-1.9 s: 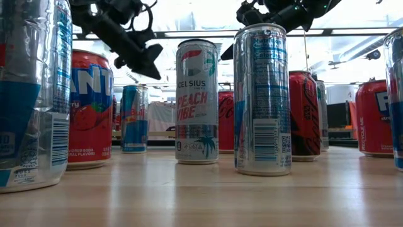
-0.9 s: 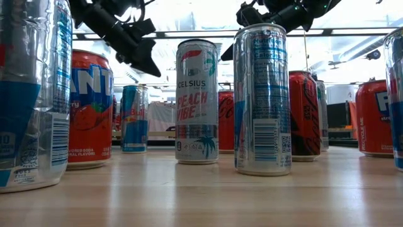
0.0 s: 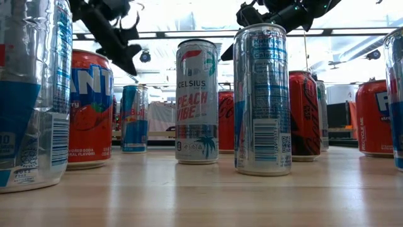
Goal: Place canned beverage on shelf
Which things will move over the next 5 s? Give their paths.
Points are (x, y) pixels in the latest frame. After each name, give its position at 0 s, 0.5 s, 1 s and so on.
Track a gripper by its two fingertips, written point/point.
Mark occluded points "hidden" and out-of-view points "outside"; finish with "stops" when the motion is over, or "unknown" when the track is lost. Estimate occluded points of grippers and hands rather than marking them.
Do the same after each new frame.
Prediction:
robot's left gripper: (134, 76)/(134, 76) (131, 88)/(131, 88) (128, 92)/(128, 92) (126, 93)/(126, 93) (125, 92)/(125, 92) (131, 80)/(131, 80) (159, 30)/(159, 30) (149, 33)/(149, 33) (146, 36)/(146, 36) (145, 37)/(145, 37) (135, 34)/(135, 34)
robot's right gripper: (220, 59)/(220, 60) (220, 60)/(220, 60) (220, 60)/(220, 60) (220, 59)/(220, 60) (220, 60)/(220, 60) (221, 61)/(221, 61) (221, 61)/(221, 61) (217, 54)/(217, 54) (212, 42)/(212, 42) (207, 19)/(207, 19) (215, 38)/(215, 38)

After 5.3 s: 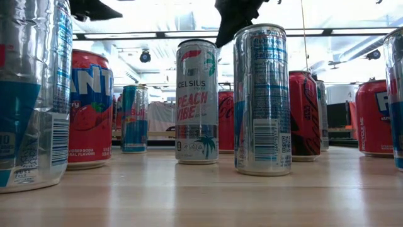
white Celsius can: (314, 116) (314, 116) (314, 116) (314, 116) (314, 116) (314, 116) (314, 116) (314, 116) (304, 102) (293, 87) (274, 60)
robot's left gripper: (122, 15)/(122, 15) (113, 10)/(113, 10) (115, 11)/(115, 11) (117, 13)/(117, 13) (120, 16)/(120, 16) (123, 18)/(123, 18) (124, 18)/(124, 18) (124, 18)/(124, 18) (124, 17)/(124, 17) (132, 22)/(132, 22) (149, 22)/(149, 22)
robot's right gripper: (218, 48)/(218, 48) (233, 66)/(233, 66) (261, 71)/(261, 71) (294, 67)/(294, 67) (300, 62)/(304, 63) (292, 69)/(311, 68) (314, 88)/(330, 83) (305, 99)/(322, 95) (305, 101)/(318, 98) (297, 88)/(310, 87) (277, 44)/(289, 50)

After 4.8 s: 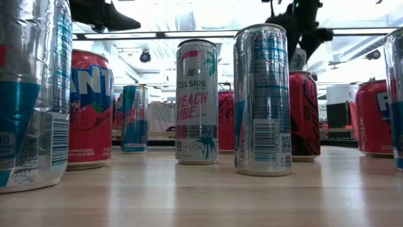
white Celsius can: (287, 79) (254, 32) (229, 39) (210, 48) (194, 55) (188, 55) (181, 55) (166, 45) (148, 28) (147, 31) (149, 33)
robot's left gripper: (141, 26)/(141, 26) (159, 19)/(160, 18) (184, 30)/(188, 27) (194, 45)/(198, 45) (190, 48)/(197, 48) (190, 48)/(197, 47) (191, 49)/(197, 48) (167, 38)/(173, 36) (147, 21)/(153, 17) (147, 26)/(154, 24) (149, 26)/(156, 24)
robot's right gripper: (287, 64)/(299, 66) (259, 15)/(268, 27) (235, 22)/(244, 36) (209, 34)/(220, 45) (195, 36)/(206, 46) (191, 35)/(201, 45) (186, 22)/(200, 36) (181, 3)/(191, 17) (152, 2)/(163, 15) (145, 3)/(158, 18) (138, 4)/(152, 18)

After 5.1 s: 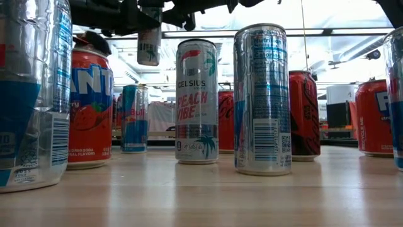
white Celsius can: (150, 33) (153, 40) (162, 52) (163, 87) (160, 97) (162, 102) (162, 103) (163, 103) (163, 103) (164, 103) (169, 103)
robot's left gripper: (150, 26)/(158, 24) (150, 27)/(160, 24) (135, 21)/(146, 20) (111, 12)/(123, 10) (103, 12)/(115, 10) stops
robot's right gripper: (138, 3)/(152, 17) (142, 10)/(152, 20) (156, 26)/(166, 35) (150, 57)/(160, 65) (148, 75)/(160, 81) (149, 79)/(162, 85) (151, 73)/(166, 80) (157, 55)/(168, 60) (161, 74)/(161, 74) (164, 78)/(164, 78) (169, 79)/(169, 79)

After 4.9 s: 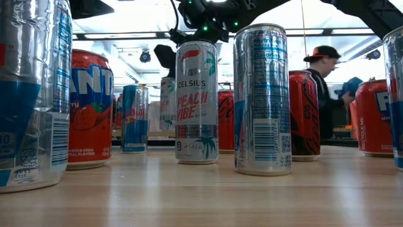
white Celsius can: (169, 103) (169, 103) (171, 104) (172, 104) (174, 105) (173, 105) (175, 106) (176, 106) stops
robot's left gripper: (104, 13)/(115, 11) (104, 13)/(115, 12) (105, 14)/(116, 13) (109, 21)/(118, 25) stops
robot's right gripper: (169, 80)/(169, 80) (158, 62)/(158, 62) (168, 81)/(168, 81) (172, 85)/(172, 85) (179, 90)/(179, 90) (174, 90)/(174, 90) (172, 83)/(172, 83) (174, 80)/(174, 80) (174, 80)/(174, 80) (176, 83)/(176, 83) (179, 84)/(179, 84)

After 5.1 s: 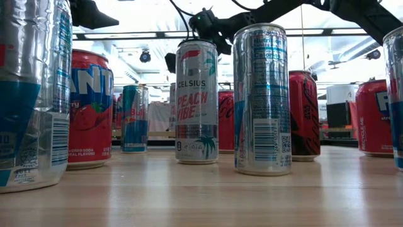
robot's left gripper: (109, 19)/(118, 23) (109, 19)/(118, 23) (109, 18)/(118, 22) (109, 19)/(119, 22) (128, 17)/(134, 12) (141, 43)/(146, 35) (148, 38)/(154, 30) (151, 40)/(157, 33) (153, 42)/(160, 36) stops
robot's right gripper: (178, 82)/(178, 82) (175, 80)/(175, 80) (178, 85)/(178, 85) (171, 74)/(171, 74) (185, 47)/(185, 47) (212, 60)/(212, 60) (220, 77)/(220, 78) (219, 76)/(223, 79) (223, 78)/(224, 82) (227, 84)/(225, 87) (227, 79)/(226, 83)

